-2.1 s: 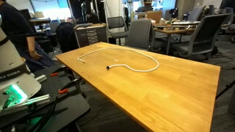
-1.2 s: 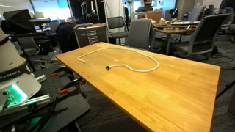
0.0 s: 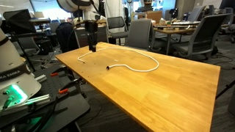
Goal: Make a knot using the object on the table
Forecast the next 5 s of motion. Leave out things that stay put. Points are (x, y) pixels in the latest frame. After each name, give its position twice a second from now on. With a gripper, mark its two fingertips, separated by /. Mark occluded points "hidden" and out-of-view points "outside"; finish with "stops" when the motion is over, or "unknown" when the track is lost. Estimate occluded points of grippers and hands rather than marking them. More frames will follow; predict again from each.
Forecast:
gripper: (94, 52)/(91, 51) (95, 56)/(93, 55) (103, 63)/(103, 61) (97, 63)/(100, 58) (93, 61)/(97, 56) (93, 62)/(97, 57) (94, 63)/(97, 58) (98, 60)/(94, 56) (100, 60)/(95, 56) (111, 63)/(105, 59) (114, 68)/(110, 63)

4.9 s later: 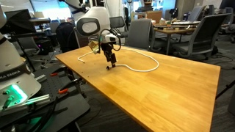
white rope: (120, 59) (121, 60) (119, 59) (117, 57) (114, 56) stops
gripper: (114, 67)/(109, 62) (116, 70)/(113, 68) (114, 68)/(113, 67) (100, 60)/(100, 60) (97, 62)/(95, 60) (88, 55)/(83, 54) (79, 53)/(71, 52) (69, 46)/(58, 46) (70, 45)/(58, 45) (77, 49)/(65, 51) (78, 47)/(66, 49)

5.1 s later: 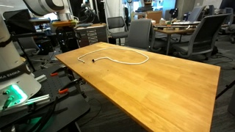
white rope: (114, 56) (114, 56) (114, 56) (114, 56) (114, 56) (114, 56) (116, 55) (119, 55) (119, 59) (118, 64) (117, 65)
gripper: (79, 45)/(68, 47) (77, 46)/(65, 48) (84, 46)/(73, 49) (90, 55)/(79, 58) (89, 61)/(82, 63) (86, 62)/(85, 62) (83, 54)/(83, 54) (90, 50)/(90, 50) (99, 57)/(99, 57) (95, 61)/(89, 57) (85, 57)/(75, 53)

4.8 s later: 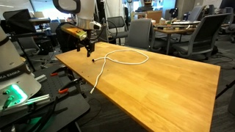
white rope: (117, 65) (117, 65) (117, 65) (117, 65) (117, 65) (117, 65) (116, 64) (116, 63) (114, 60) (113, 57) (113, 57)
gripper: (88, 57)/(79, 52) (89, 59)/(79, 58) (102, 56)/(94, 57) (102, 61)/(97, 60) (102, 59)/(93, 58) (98, 58)/(90, 56) (96, 59)/(91, 58) (91, 59)/(91, 59) (92, 51)/(91, 51) (97, 25)/(96, 25) (104, 32)/(103, 33)

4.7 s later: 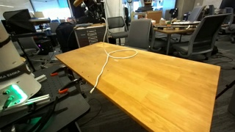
white rope: (112, 56) (113, 57) (114, 59) (115, 60) (115, 61) stops
gripper: (102, 20)/(101, 20) (107, 41)/(106, 41) (120, 40)/(119, 40) (126, 37)/(123, 38) (128, 37)/(119, 39) (126, 40)/(116, 41) (141, 44)/(131, 46) (149, 52)/(140, 51) (145, 52)/(136, 51) (142, 54)/(134, 54) (140, 57)/(134, 56)

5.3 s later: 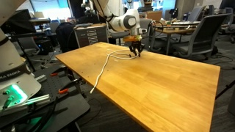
white rope: (115, 62) (113, 61) (112, 61) (110, 60) (111, 61) (111, 61) (111, 61) (111, 61) (111, 61) (111, 61) (111, 59)
gripper: (140, 57)/(136, 56) (138, 56)/(137, 56) (131, 43)/(131, 43) (121, 39)/(120, 39) (131, 46)/(125, 46) (141, 44)/(130, 47) (136, 50)/(126, 52) (135, 55)/(125, 56) (132, 56)/(127, 56) (131, 54)/(130, 54) (132, 37)/(131, 37)

